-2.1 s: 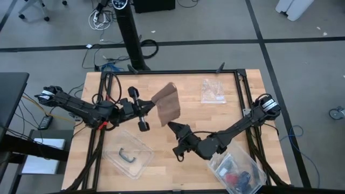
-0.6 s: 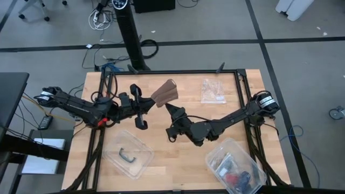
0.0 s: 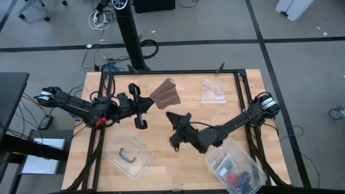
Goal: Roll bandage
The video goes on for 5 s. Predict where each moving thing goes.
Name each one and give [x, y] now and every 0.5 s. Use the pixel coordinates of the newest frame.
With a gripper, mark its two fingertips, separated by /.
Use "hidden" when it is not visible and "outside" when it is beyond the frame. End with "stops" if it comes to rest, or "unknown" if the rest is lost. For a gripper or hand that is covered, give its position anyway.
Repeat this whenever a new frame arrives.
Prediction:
brown elastic bandage: [165, 94] [166, 95] [163, 94] [160, 94] [160, 97] [161, 98] [161, 99] [162, 100] [162, 101] [166, 107] [159, 119]
robot's left gripper: [157, 99]/[157, 99] [157, 98]/[157, 98] [158, 98]/[158, 98] [152, 96]/[152, 96] [152, 101]/[152, 101] [153, 103]/[153, 103] [153, 103]/[153, 103] [153, 103]/[153, 103] [153, 103]/[153, 103] [157, 105]/[157, 105] [160, 121]/[160, 121]
robot's right gripper: [167, 113]/[167, 112] [169, 115]/[169, 115] [163, 134]/[163, 134] [164, 130]/[164, 130] [170, 118]/[170, 115] [169, 117]/[168, 113] [166, 119]/[166, 115] [166, 112]/[166, 108] [167, 114]/[167, 109] [168, 123]/[168, 123] [161, 118]/[161, 118]

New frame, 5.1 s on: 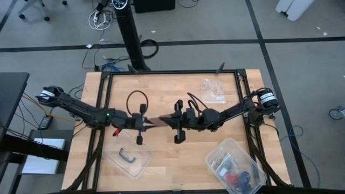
brown elastic bandage: [157, 122] [161, 125] [164, 129] [166, 136] [166, 137] [168, 139] [169, 140] [169, 140] [169, 132] [168, 107] [165, 98]
robot's left gripper: [160, 125]/[160, 125] [159, 137]/[159, 137] [158, 143]/[158, 143] [155, 150]/[155, 150] [154, 151]/[154, 151] [157, 146]/[157, 146] [160, 140]/[160, 140] [159, 141]/[159, 141] [159, 137]/[159, 137] [158, 110]/[158, 110] [153, 93]/[153, 93]
robot's right gripper: [160, 117]/[160, 117] [159, 109]/[159, 109] [157, 117]/[158, 113] [165, 121]/[166, 115] [166, 121]/[167, 115] [168, 133]/[168, 130] [172, 147]/[171, 144] [170, 143]/[168, 135] [178, 136]/[178, 126] [182, 128]/[186, 122] [174, 113]/[178, 109]

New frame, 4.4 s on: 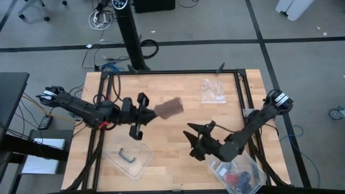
brown elastic bandage: [169, 108] [166, 99] [162, 90] [163, 88] [167, 90] [169, 91] [168, 88] [169, 87] [171, 92] [174, 98] [174, 104]
robot's left gripper: [160, 115]/[160, 115] [154, 95]/[154, 95] [150, 93]/[150, 93] [154, 96]/[154, 96] [153, 96]/[153, 96] [159, 93]/[159, 93] [159, 91]/[159, 91] [156, 92]/[156, 92] [159, 90]/[159, 90] [167, 99]/[167, 99] [167, 111]/[167, 111]
robot's right gripper: [184, 131]/[188, 123] [176, 115]/[180, 110] [170, 96]/[173, 96] [169, 91]/[170, 91] [173, 95]/[173, 95] [178, 104]/[178, 104] [177, 105]/[177, 105] [175, 99]/[175, 99] stops

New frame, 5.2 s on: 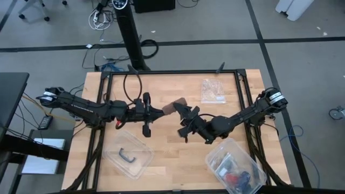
brown elastic bandage: [174, 106] [171, 114] [168, 131] [165, 145] [165, 145] [166, 142] [171, 130] [172, 131] [168, 131] [161, 129] [159, 131]
robot's left gripper: [167, 114]/[167, 114] [166, 122]/[166, 122] [161, 137]/[161, 137] [158, 146]/[158, 146] [157, 147]/[157, 147] [158, 145]/[158, 145] [163, 134]/[163, 134] [165, 132]/[165, 133] [165, 137]/[165, 137] [157, 131]/[157, 131] [154, 131]/[154, 131]
robot's right gripper: [173, 103]/[174, 103] [171, 106]/[172, 105] [167, 127]/[167, 126] [167, 140]/[167, 137] [169, 140]/[169, 134] [172, 144]/[172, 137] [171, 146]/[171, 145] [167, 132]/[167, 132] [168, 130]/[168, 130] [177, 126]/[177, 124] [178, 127]/[178, 126]

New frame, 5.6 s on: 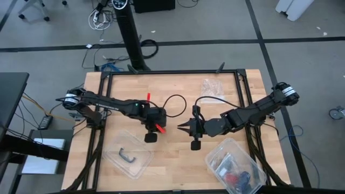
brown elastic bandage: [157, 133] [158, 134] [158, 135] [159, 135] [161, 135] [162, 135] [163, 134] stops
robot's left gripper: [159, 130]/[159, 130] [158, 129]/[158, 132] [158, 129]/[158, 132] [158, 130]/[158, 132] [162, 132]/[162, 133] [163, 132]/[163, 133] [164, 132]/[164, 133] [169, 130]/[168, 134] [165, 130]/[164, 135] [167, 123]/[167, 128] [165, 127]/[165, 130]
robot's right gripper: [178, 128]/[178, 126] [178, 128]/[178, 126] [178, 129]/[178, 127] [180, 135]/[180, 132] [170, 140]/[171, 132] [163, 136]/[165, 126] [163, 133]/[163, 131] [163, 134]/[163, 132] [163, 138]/[164, 129] [163, 138]/[164, 129] [170, 140]/[170, 131]

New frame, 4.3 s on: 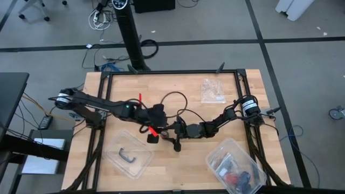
clear plastic bag: [213, 91] [213, 91] [213, 91] [213, 91] [213, 91] [207, 96] [185, 108] [171, 115] [176, 121] [178, 121] [178, 120]
robot's left gripper: [168, 125]/[167, 130] [165, 126]/[165, 130] [169, 126]/[168, 129] [168, 122]/[168, 126] [165, 121]/[165, 125] [163, 121]/[162, 124] [159, 118]/[159, 121] [163, 116]/[163, 120] [157, 113]/[158, 118] [157, 113]/[157, 115] [157, 112]/[157, 113]
robot's right gripper: [163, 138]/[164, 128] [167, 141]/[168, 132] [179, 128]/[182, 120] [205, 108]/[206, 103] [210, 105]/[210, 100] [207, 102]/[207, 102] [193, 110]/[193, 110] [175, 111]/[175, 111] [180, 115]/[180, 114] [189, 129]/[192, 126] [186, 124]/[189, 123]

